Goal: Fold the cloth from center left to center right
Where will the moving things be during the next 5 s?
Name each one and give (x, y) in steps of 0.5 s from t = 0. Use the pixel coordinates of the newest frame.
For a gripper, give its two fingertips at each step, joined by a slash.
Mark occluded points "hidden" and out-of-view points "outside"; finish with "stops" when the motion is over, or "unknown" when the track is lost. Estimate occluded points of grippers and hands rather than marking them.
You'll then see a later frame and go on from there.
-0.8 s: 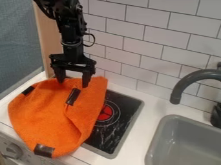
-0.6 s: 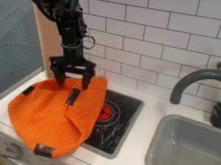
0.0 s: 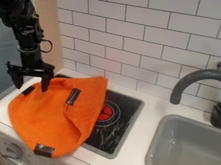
orange cloth with black tape patches: (57, 114) (57, 114) (57, 114) (56, 114) (55, 113) (56, 113) (60, 113) (66, 114) (70, 114) stops
black robot gripper: (19, 89)/(44, 92) (10, 96)/(35, 99) (7, 101)/(30, 103) (12, 100)/(25, 103) (16, 100)/(21, 102) (18, 99)/(24, 101) (38, 94)/(44, 96) (63, 89)/(68, 91) (84, 92)/(89, 94) (77, 96)/(93, 102) (74, 99)/(96, 107)

